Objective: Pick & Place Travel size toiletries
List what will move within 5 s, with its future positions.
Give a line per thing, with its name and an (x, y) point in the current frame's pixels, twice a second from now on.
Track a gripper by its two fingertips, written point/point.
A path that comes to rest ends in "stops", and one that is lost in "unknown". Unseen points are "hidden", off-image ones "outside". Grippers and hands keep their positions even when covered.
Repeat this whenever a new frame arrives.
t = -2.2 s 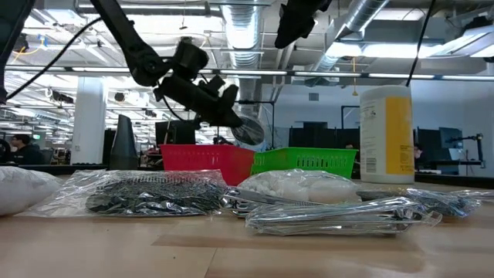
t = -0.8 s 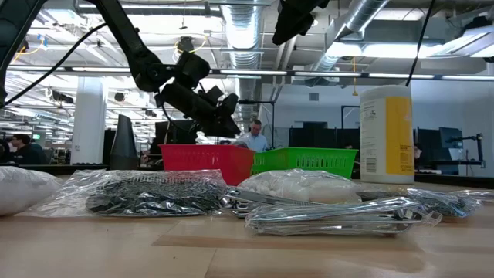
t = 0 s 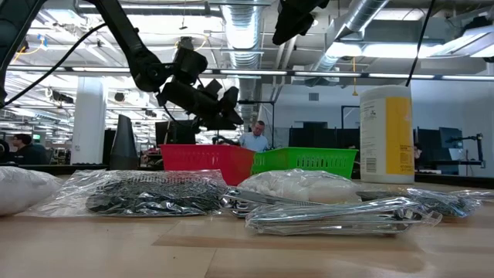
white vanity pack: (299, 188) (299, 188) (299, 188) (299, 188) (299, 188) (299, 188) (299, 188) (296, 188) (292, 188) (296, 186) (291, 116)
wrapped black combs: (136, 194) (136, 194) (136, 194) (136, 194) (136, 194) (136, 194) (136, 194) (132, 194) (127, 194) stops
robot's left gripper: (235, 126)/(242, 122) (237, 113)/(243, 109) (231, 100)/(236, 94) (214, 70)/(214, 61) (209, 71)/(208, 58) (205, 63)/(203, 49) (206, 62)/(203, 48) (207, 57)/(205, 43) stops
robot's right gripper: (278, 32)/(275, 44) (278, 33)/(275, 44) (286, 25)/(282, 39) (311, 57)/(304, 70) (338, 108)/(329, 115) (338, 150)/(330, 153) (339, 185)/(333, 183) (321, 201)/(314, 196) (313, 201)/(308, 198) (316, 199)/(316, 199) (299, 105)/(299, 105)

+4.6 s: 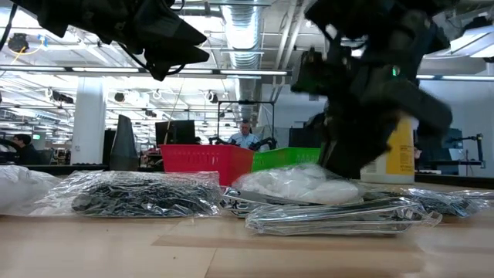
white vanity pack: (297, 185) (289, 98) (283, 55) (270, 39) (265, 38) (263, 40) (261, 41) (258, 57) (247, 86) (242, 108) (239, 127)
robot's left gripper: (208, 57)/(205, 42) (208, 56)/(206, 42) (220, 40)/(219, 25) (223, 25)/(221, 8) (229, 34)/(227, 9) (238, 31)/(239, 10) (239, 28)/(239, 27) (239, 39)/(239, 39) (232, 75)/(232, 75) (235, 107)/(235, 107) (231, 122)/(231, 122)
robot's right gripper: (316, 189)/(316, 189) (297, 81)/(297, 81) (291, 38)/(291, 38) (276, 26)/(276, 26) (268, 29)/(268, 29) (266, 26)/(266, 26) (267, 27)/(267, 27) (272, 32)/(272, 34) (287, 38)/(290, 42) stops

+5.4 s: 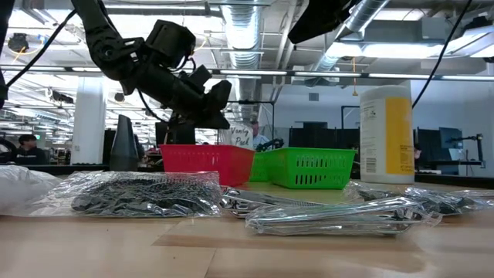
robot's left gripper: (228, 127)/(228, 127) (227, 128)/(227, 127) (224, 129)/(229, 128) (221, 121)/(228, 119) (212, 99)/(217, 93) (178, 106)/(180, 97) (164, 121)/(167, 116) (163, 114)/(168, 111) (148, 133)/(153, 131) (127, 159)/(134, 157) (131, 157)/(136, 155)
robot's right gripper: (288, 39)/(290, 43) (288, 40)/(290, 43) (288, 40)/(290, 43) (288, 39)/(290, 43) (288, 40)/(290, 43) (288, 39)/(290, 43) (286, 44)/(288, 47) (278, 64)/(280, 65) stops

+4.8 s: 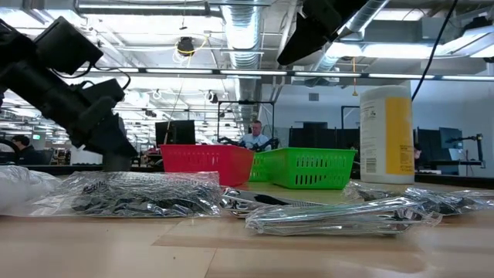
dark gray bottle: (117, 148) (129, 135) (145, 86) (166, 36) (200, 19) (222, 13) (221, 10) (221, 9) (221, 10) (233, 12) (280, 62)
robot's left gripper: (130, 158)/(136, 155) (139, 148)/(145, 144) (170, 86)/(172, 70) (180, 35)/(179, 15) (224, 23)/(226, 3) (236, 18)/outside (234, 15)/outside (235, 15)/outside (235, 16)/outside (227, 5)/outside (199, 5)/outside
robot's right gripper: (278, 63)/(280, 64) (278, 63)/(280, 64) (266, 49)/(270, 52) (250, 21)/(254, 27) (247, 13)/(251, 19) (240, 10)/(247, 15) (220, 24)/(230, 26) (223, 24)/(232, 26) (223, 25)/(232, 26) (240, 29)/(248, 30) (291, 70)/(295, 70)

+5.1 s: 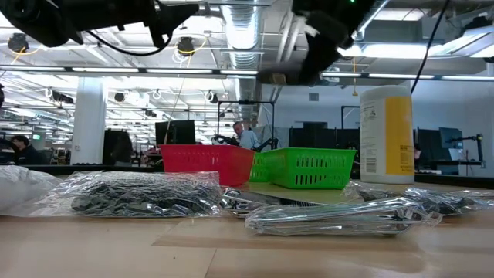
dark gray bottle: (290, 73) (307, 108) (313, 129) (312, 134) (314, 155) hidden hidden hidden hidden hidden hidden
robot's right gripper: (300, 83)/(305, 82) (321, 121)/(328, 120) (321, 138)/(329, 137) (319, 142)/(328, 141) (315, 141)/(329, 141) (336, 143)/(346, 142) (419, 149)/(419, 151) outside outside outside outside

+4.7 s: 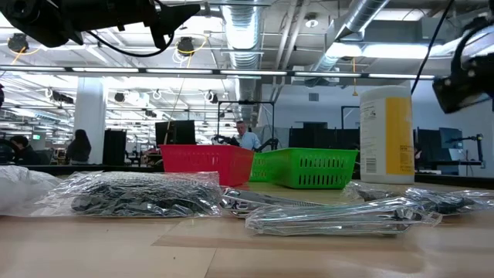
slim clear toiletry packet: hidden hidden (485, 190) (408, 124) (338, 70) (281, 35) (235, 6) (235, 6) (235, 11) (236, 22) (237, 34)
robot's left gripper: (200, 4)/outside (200, 4)/outside (200, 4)/outside (200, 4)/outside (200, 5)/outside outside (211, 8)/outside outside outside outside (236, 11)/(235, 6)
robot's right gripper: outside outside outside (444, 128)/(443, 128) (336, 77)/(336, 79) (261, 33)/(262, 35) (237, 4)/(238, 7) (237, 4)/(238, 6) (237, 4)/(238, 7) (239, 8)/(241, 14) (257, 35)/(258, 43)

